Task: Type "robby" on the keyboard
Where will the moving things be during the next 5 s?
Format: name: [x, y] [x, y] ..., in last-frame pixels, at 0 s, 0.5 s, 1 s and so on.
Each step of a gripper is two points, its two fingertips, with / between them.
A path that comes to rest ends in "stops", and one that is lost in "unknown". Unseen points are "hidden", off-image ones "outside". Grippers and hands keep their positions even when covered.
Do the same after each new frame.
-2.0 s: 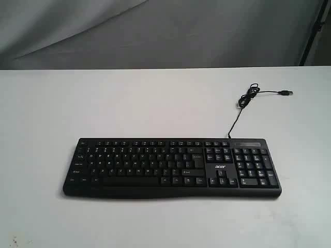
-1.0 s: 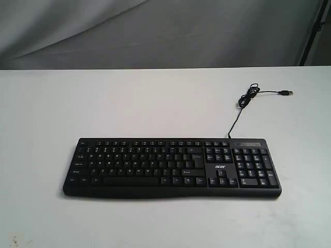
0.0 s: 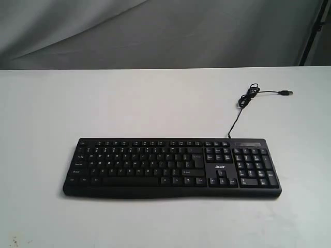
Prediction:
robot's right gripper: outside outside [252, 25]/[252, 25] [174, 101]/[174, 101] [120, 129]/[120, 129] [101, 144]/[101, 144] [105, 143]/[105, 143] [110, 148]/[110, 148] [111, 150]/[111, 150] [112, 153]/[112, 153] [113, 155]/[113, 155]

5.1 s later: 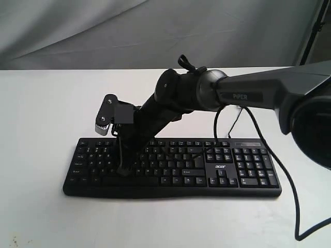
robot's right gripper: [113, 155]/[113, 155] [113, 142]/[113, 142] [146, 144]/[146, 144] [151, 145]/[151, 145] [154, 151]/[154, 151] [155, 152]/[155, 152] [155, 152]/[155, 152] [155, 155]/[155, 155] [144, 150]/[144, 150] [123, 163]/[123, 163] [123, 165]/[123, 165]

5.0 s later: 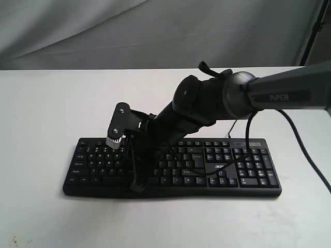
robot's right gripper: [123, 165]/[123, 165] [125, 168]/[125, 168] [124, 168]/[124, 168] [125, 168]/[125, 168] [125, 169]/[125, 169] [122, 158]/[122, 158] [125, 168]/[125, 168] [126, 167]/[126, 167] [128, 144]/[128, 144] [131, 150]/[131, 150] [129, 151]/[129, 151]

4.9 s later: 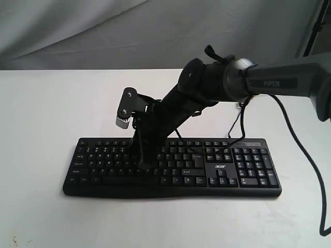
robot's right gripper: [129, 150]/[129, 150] [130, 153]/[130, 153] [129, 156]/[129, 156] [124, 137]/[124, 137] [133, 37]/[133, 37] [210, 36]/[210, 36] outside outside outside outside outside

